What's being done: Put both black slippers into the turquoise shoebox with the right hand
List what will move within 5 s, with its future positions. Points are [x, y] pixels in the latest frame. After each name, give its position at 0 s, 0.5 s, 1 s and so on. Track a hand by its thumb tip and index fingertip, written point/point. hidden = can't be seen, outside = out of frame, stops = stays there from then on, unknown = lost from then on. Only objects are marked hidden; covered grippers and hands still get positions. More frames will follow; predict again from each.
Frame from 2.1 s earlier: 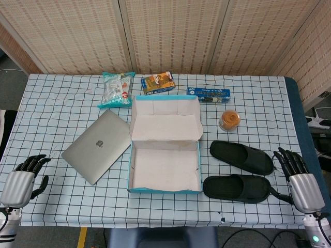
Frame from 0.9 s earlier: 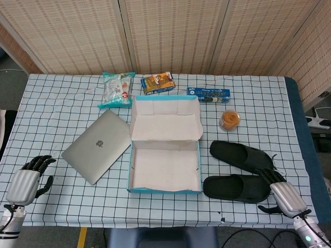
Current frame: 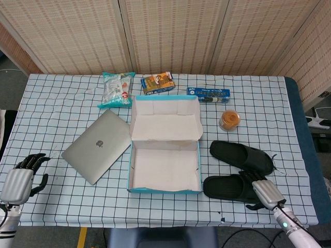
black slipper: [237, 188] [237, 189] [240, 185] [242, 176] [192, 170] [163, 170] [162, 172] [165, 173] [166, 170] stops
right robot hand: [246, 206]/[239, 172] [245, 203]/[238, 173] [250, 199]/[247, 169] [255, 193]/[254, 158] [208, 184]/[199, 152] [179, 182]/[168, 153] [177, 184]/[166, 156] [179, 185]/[170, 155] [182, 180]/[174, 146] [206, 175]/[196, 139] [247, 173]/[244, 139]

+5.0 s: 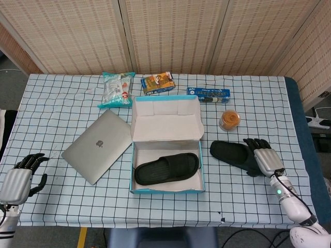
black slipper: [167, 169] [167, 169] [167, 169] [167, 169] [167, 169] [167, 169] [167, 169] [167, 168] [170, 161] stops
black slipper: [242, 157] [242, 157] [241, 157] [243, 150] [213, 145] [172, 150] [166, 151] [165, 153] [173, 146] [172, 146] [170, 146]
turquoise shoebox: [167, 145] [167, 145] [167, 145] [167, 145] [167, 145] [167, 145] [167, 144] [167, 143] [175, 135] stops
right robot hand: [247, 173]/[244, 139] [249, 174]/[247, 142] [246, 173]/[245, 145] [249, 166]/[249, 138] [224, 163]/[223, 132] [186, 167]/[178, 137] [173, 167]/[166, 141] [172, 165]/[165, 141] [181, 156]/[175, 136] [183, 155]/[175, 131] [184, 158]/[174, 130]

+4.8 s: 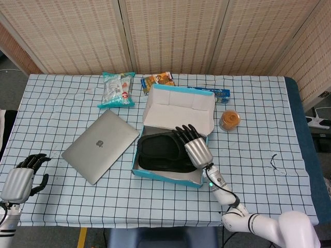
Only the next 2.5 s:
black slipper: [170, 160] [170, 160] [170, 160] [174, 158] [180, 159] [181, 159]
black slipper: [170, 146] [169, 147] [171, 147] [176, 147] [182, 147] [182, 145]
turquoise shoebox: [174, 136] [174, 136] [174, 136] [178, 134] [183, 133] [184, 133]
right robot hand: [183, 156]/[172, 130] [187, 161]/[177, 130] [173, 159]/[164, 134] [166, 158]/[159, 139] [169, 158]/[164, 141] [197, 165]/[190, 136]

